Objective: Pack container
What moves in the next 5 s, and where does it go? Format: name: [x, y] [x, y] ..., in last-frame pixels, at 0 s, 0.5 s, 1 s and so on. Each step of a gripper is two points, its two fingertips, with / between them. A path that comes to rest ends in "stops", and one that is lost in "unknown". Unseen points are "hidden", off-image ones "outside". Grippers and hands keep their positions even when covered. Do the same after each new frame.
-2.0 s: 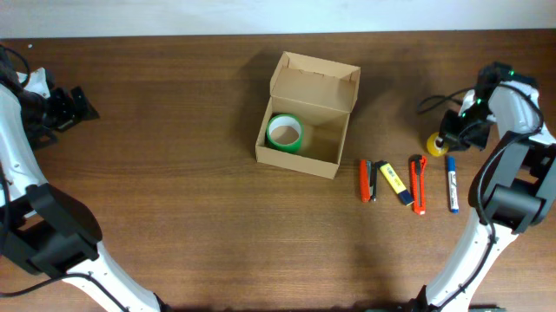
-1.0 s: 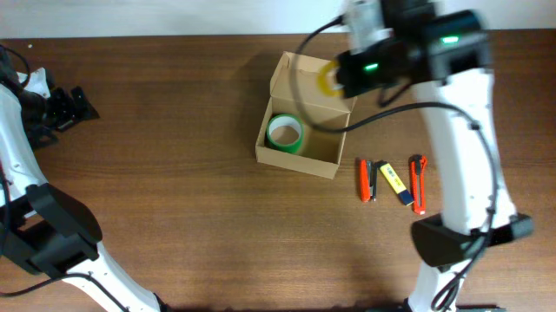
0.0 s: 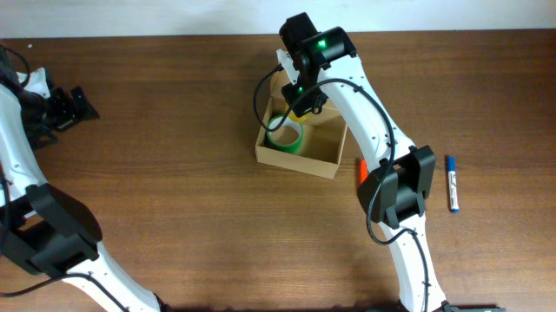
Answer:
small yellow tape roll: [299, 111] [292, 122] [288, 133] [286, 135] stops
robot's right gripper: [303, 106]/[303, 106] [298, 119]/[298, 119] [294, 127]/[294, 127] [287, 131]/[288, 131] [283, 137]/[293, 131] [287, 126]/[298, 120] [408, 77]/[432, 71] [397, 164]/[437, 165] [363, 175]/[392, 176] [357, 176]/[386, 177] [357, 183]/[376, 184]

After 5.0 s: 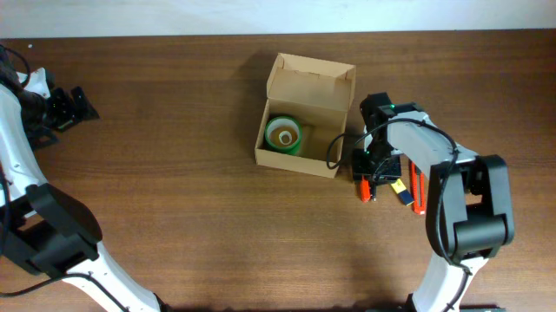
orange and black stapler: [367, 180] [366, 181] [370, 153] [361, 89] [309, 118] [320, 130] [327, 140] [325, 144] [320, 146] stops
robot's right gripper: [357, 183]/[376, 184] [362, 184]/[369, 185] [366, 151]/[373, 151] [355, 86]/[363, 86] [302, 123]/[310, 124] [313, 131]/[320, 132] [325, 142]/[332, 143] [322, 146]/[329, 147] [316, 146]/[323, 147] [312, 152]/[318, 154] [316, 150]/[323, 152]

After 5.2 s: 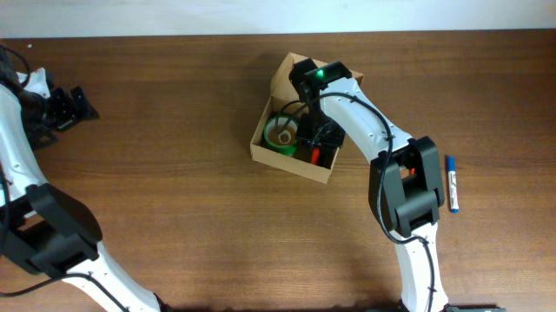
robot's right gripper: [313, 150]/[325, 152] [311, 150]/[328, 152] [316, 106]/[336, 105] [389, 98]/[414, 97] [433, 143]/[470, 148] [398, 178]/[424, 172] [394, 174]/[419, 166] [379, 186]/[402, 177] [381, 186]/[396, 180] [384, 182]/[395, 178] [388, 181]/[400, 178]

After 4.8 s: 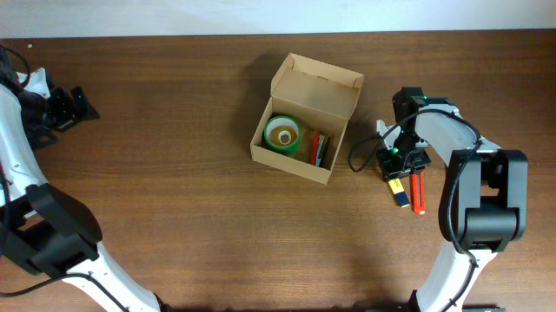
yellow highlighter with dark cap: [395, 185] [398, 185] [400, 170] [360, 123] [331, 112] [326, 137] [327, 146] [327, 150] stops
robot's right gripper: [387, 181]/[400, 177] [395, 180]/[396, 179] [397, 159]/[399, 159] [377, 75]/[380, 75] [333, 100]/[336, 101] [331, 127]/[334, 128] [330, 138]/[332, 139] [327, 146]/[329, 147] [320, 143]/[333, 147] [319, 138]/[331, 140] [346, 84]/[367, 81]

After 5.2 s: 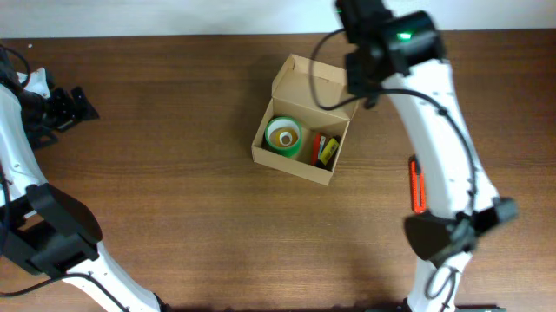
orange box cutter: [418, 185] [418, 185] [418, 185] [418, 185] [418, 185] [418, 183] [421, 165] [411, 124] [335, 90] [307, 114] [293, 134]
robot's right gripper: [375, 81]/[397, 79] [451, 158]/[480, 160] [397, 177]/[427, 176] [410, 182]/[439, 185] [407, 180]/[435, 183] [414, 187]/[420, 188] [415, 184]/[417, 184] [425, 106]/[427, 107] [312, 106]/[314, 104] [292, 131]/[294, 130] [303, 140]/[304, 139]

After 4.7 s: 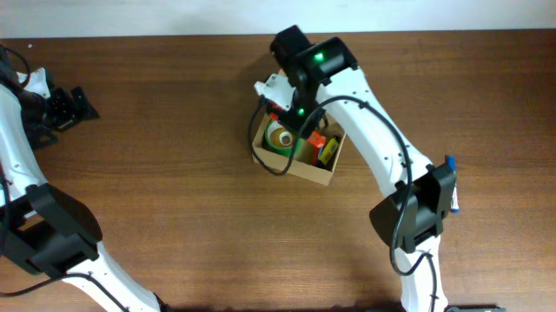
orange and black stapler: [320, 151] [317, 155] [314, 159] stops
yellow highlighter with dark cap: [327, 153] [324, 158] [321, 164] stops
orange box cutter: [295, 124] [291, 140] [286, 157] [283, 162] [281, 165] stops
blue and white marker: [452, 184] [452, 184] [452, 184] [452, 184] [452, 184] [452, 184] [452, 184] [452, 184] [452, 184] [444, 180] [442, 172]
robot's right gripper: [298, 128]/[299, 126] [303, 152]/[304, 151] [285, 163]/[286, 162] [284, 169]/[287, 164] [281, 167]/[290, 153] [292, 126]/[300, 116] [448, 131]/[481, 124] [442, 164]/[470, 162] [430, 181]/[455, 179] [436, 185]/[452, 184] [444, 185]/[445, 185]

